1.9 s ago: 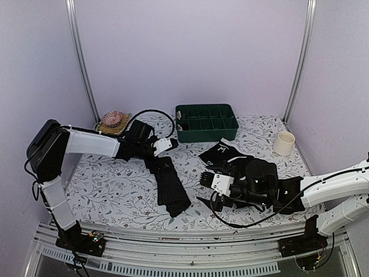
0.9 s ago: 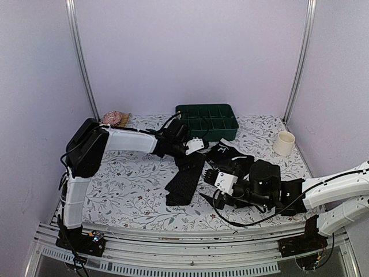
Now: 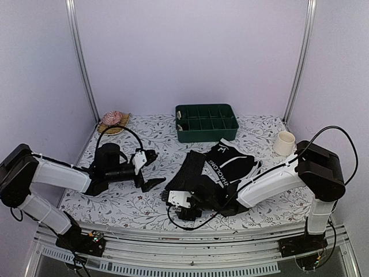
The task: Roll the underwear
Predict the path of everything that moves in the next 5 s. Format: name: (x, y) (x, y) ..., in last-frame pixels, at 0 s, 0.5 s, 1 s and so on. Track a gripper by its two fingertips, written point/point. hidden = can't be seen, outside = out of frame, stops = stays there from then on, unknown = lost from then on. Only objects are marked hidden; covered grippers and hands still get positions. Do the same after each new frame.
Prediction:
black pinstriped underwear: (186, 179) (186, 179) (187, 181) (187, 184) (188, 187) (188, 188) (188, 188) (188, 188) (188, 188) (188, 184) (188, 181)
robot's left gripper: (157, 157)/(165, 180) (159, 161)/(164, 186) (158, 170)/(161, 197) (166, 190)/(163, 217) (173, 208)/(169, 227) (180, 205)/(178, 219) (184, 205)/(180, 218) (185, 205)/(181, 216) (181, 209)/(180, 212) (183, 209)/(183, 209) (183, 200)/(183, 200)
robot's right gripper: (176, 212)/(180, 189) (174, 210)/(177, 194) (178, 203)/(179, 202) (183, 209)/(183, 208) (188, 211)/(188, 211) (187, 212)/(187, 212) (187, 212)/(187, 212) (187, 212)/(187, 212) (188, 211)/(188, 210) (197, 202)/(201, 193) (200, 220)/(202, 203)

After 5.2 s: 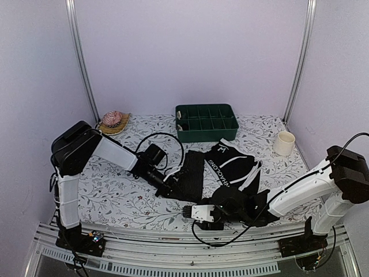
black pinstriped underwear: (189, 179) (189, 176) (190, 175) (190, 175) (190, 175) (190, 175) (190, 179) (190, 186) (191, 187) (192, 189) (193, 191)
robot's left gripper: (183, 197)/(183, 198) (180, 191)/(180, 191) (180, 190)/(180, 190) (182, 188)/(182, 188) (183, 187)/(183, 187) (179, 183)/(179, 187) (168, 173)/(166, 190) (173, 191)/(167, 216) (184, 197)/(177, 219) (188, 203)/(185, 213) (190, 210)/(190, 210)
robot's right gripper: (195, 222)/(196, 206) (188, 212)/(188, 199) (189, 204)/(190, 191) (188, 200)/(189, 188) (188, 193)/(190, 186) (187, 192)/(187, 191) (186, 201)/(186, 201) (187, 207)/(187, 207) (189, 208)/(189, 208) (189, 210)/(190, 210) (195, 212)/(196, 208)

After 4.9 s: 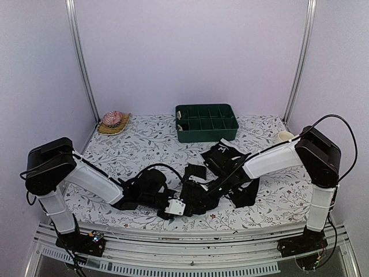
robot's left gripper: (189, 209)/(188, 210) (191, 208)/(191, 209) (189, 204)/(189, 204) (188, 203)/(188, 203) (188, 203)/(188, 203) (186, 199)/(185, 203) (175, 182)/(172, 200) (178, 201)/(172, 222) (185, 200)/(181, 217) (186, 209)/(185, 213) (188, 209)/(187, 210)
robot's right gripper: (193, 212)/(194, 209) (208, 204)/(212, 194) (202, 219)/(204, 206) (195, 216)/(196, 203) (195, 212)/(196, 200) (193, 206)/(193, 203) (191, 207)/(192, 206) (190, 213)/(190, 212) (190, 214)/(190, 213) (191, 214)/(191, 213) (198, 211)/(200, 204)

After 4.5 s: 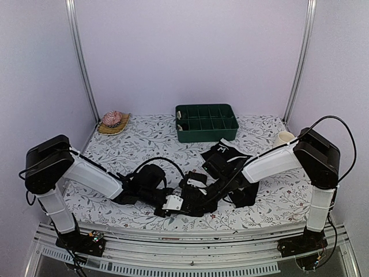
robot's left gripper: (186, 210)/(186, 212) (187, 209)/(187, 210) (190, 205)/(189, 206) (190, 204)/(189, 205) (189, 204)/(189, 205) (189, 203)/(188, 205) (180, 191)/(177, 205) (175, 194)/(171, 213) (182, 201)/(177, 220) (184, 206)/(182, 215) (189, 209)/(189, 211)
robot's right gripper: (191, 214)/(191, 213) (199, 210)/(201, 203) (201, 216)/(202, 204) (196, 216)/(197, 204) (195, 214)/(197, 202) (194, 208)/(195, 203) (193, 209)/(193, 206) (188, 213)/(189, 211) (188, 214)/(188, 212) (188, 214)/(188, 212) (195, 213)/(197, 208)

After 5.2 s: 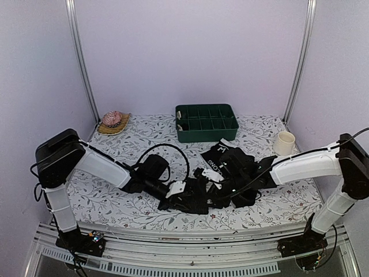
black pinstriped underwear: (194, 197) (193, 195) (193, 193) (193, 192) (192, 192) (190, 194) (188, 198) (187, 200) (188, 196) (189, 192) (189, 191)
robot's left gripper: (189, 206)/(188, 208) (189, 202)/(188, 203) (187, 199)/(187, 200) (187, 199)/(187, 200) (185, 195)/(184, 201) (176, 185)/(174, 201) (180, 199)/(176, 216) (180, 206)/(180, 209) (184, 201)/(184, 202) (186, 194)/(186, 195) (186, 193)/(185, 194)
robot's right gripper: (202, 205)/(205, 199) (203, 210)/(206, 197) (195, 212)/(197, 199) (194, 211)/(195, 199) (192, 206)/(193, 201) (190, 208)/(191, 203) (186, 210)/(187, 207) (186, 211)/(187, 208) (200, 209)/(203, 202) (201, 210)/(204, 198) (192, 204)/(194, 192)

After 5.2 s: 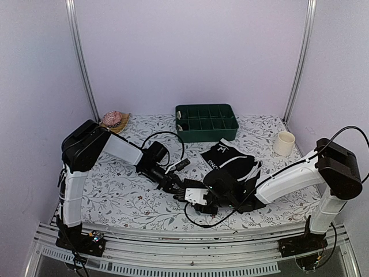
robot's left gripper: (186, 193)/(185, 194) (185, 193)/(185, 194) (183, 191)/(181, 195) (174, 178)/(170, 193) (178, 192)/(172, 210) (180, 191)/(178, 202) (182, 193)/(181, 196) (184, 193)/(183, 196) stops
robot's right gripper: (192, 204)/(194, 192) (192, 200)/(193, 192) (190, 197)/(191, 194) (188, 199)/(189, 196) (185, 198)/(186, 196) (185, 198)/(186, 196) (186, 198)/(188, 194) (192, 188)/(197, 179) (190, 191)/(195, 183) (188, 192)/(191, 184) (188, 192)/(190, 187)

